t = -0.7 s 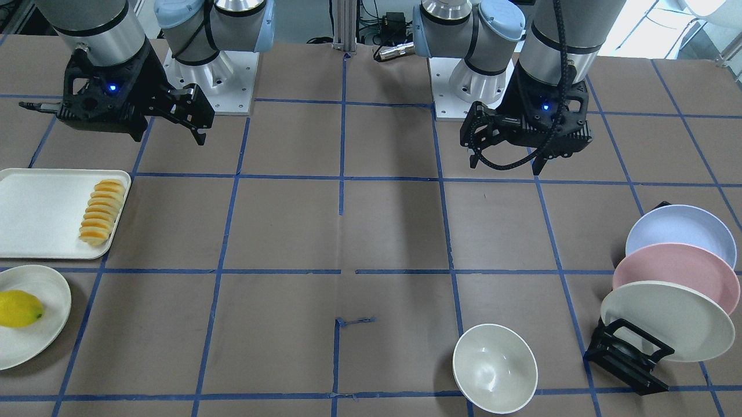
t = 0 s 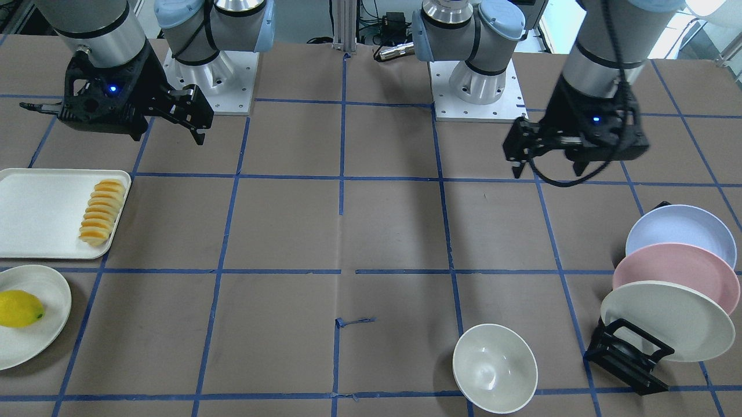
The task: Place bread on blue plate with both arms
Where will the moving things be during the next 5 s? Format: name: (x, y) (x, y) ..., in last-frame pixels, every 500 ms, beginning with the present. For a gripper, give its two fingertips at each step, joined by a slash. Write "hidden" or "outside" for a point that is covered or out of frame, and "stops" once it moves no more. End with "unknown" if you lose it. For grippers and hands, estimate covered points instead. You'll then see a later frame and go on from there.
sliced yellow bread loaf: (101, 211) (101, 211) (101, 211) (101, 211) (101, 211) (101, 211) (101, 211) (101, 211) (90, 209) (64, 206) (136, 221)
blue plate: (681, 241) (681, 241) (681, 241) (681, 241) (681, 241) (683, 236) (687, 225) (659, 185) (579, 160) (461, 193) (403, 234)
robot's left gripper: (571, 173)/(515, 174) (713, 162)/(668, 184) outside/(729, 214) outside/(722, 223) (731, 211)/(704, 236) (718, 222)/(710, 229) (724, 220)/(724, 220) (716, 158)/(716, 158) (631, 146)/(631, 146) (506, 186)/(506, 186) (410, 240)/(410, 240)
robot's right gripper: (201, 141)/(144, 138) (180, 150)/(123, 144) (123, 165)/(68, 160) (109, 190)/(57, 190) (112, 201)/(68, 200) (116, 206)/(74, 204) (120, 210)/(79, 207) (122, 212)/(87, 210) (103, 210)/(93, 209) (70, 206)/(65, 206) (92, 226)/(86, 226)

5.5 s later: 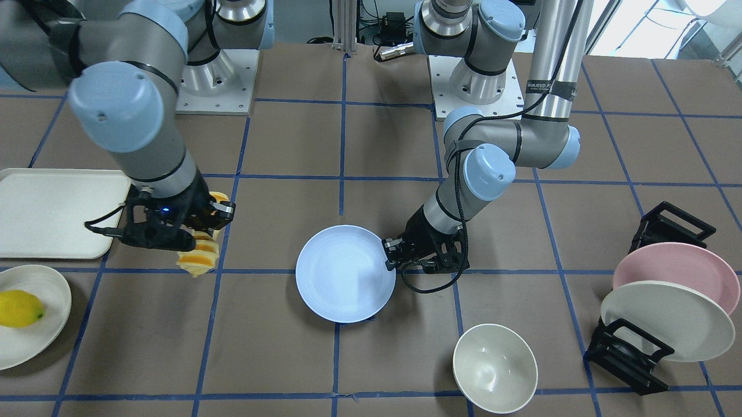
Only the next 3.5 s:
sliced yellow bread loaf: (205, 235) (254, 247) (302, 258) (342, 268) stops
robot's left gripper: (389, 266)/(389, 266) (415, 275)/(400, 277) (464, 256)/(424, 265) (513, 171)/(462, 183) (532, 144)/(476, 151) stops
robot's right gripper: (206, 232)/(200, 232) (284, 244)/(279, 243) (332, 251)/(327, 251) (351, 260)/(339, 260) (363, 261)/(328, 260) (333, 249)/(287, 246) (248, 190)/(196, 184) (220, 144)/(166, 137)

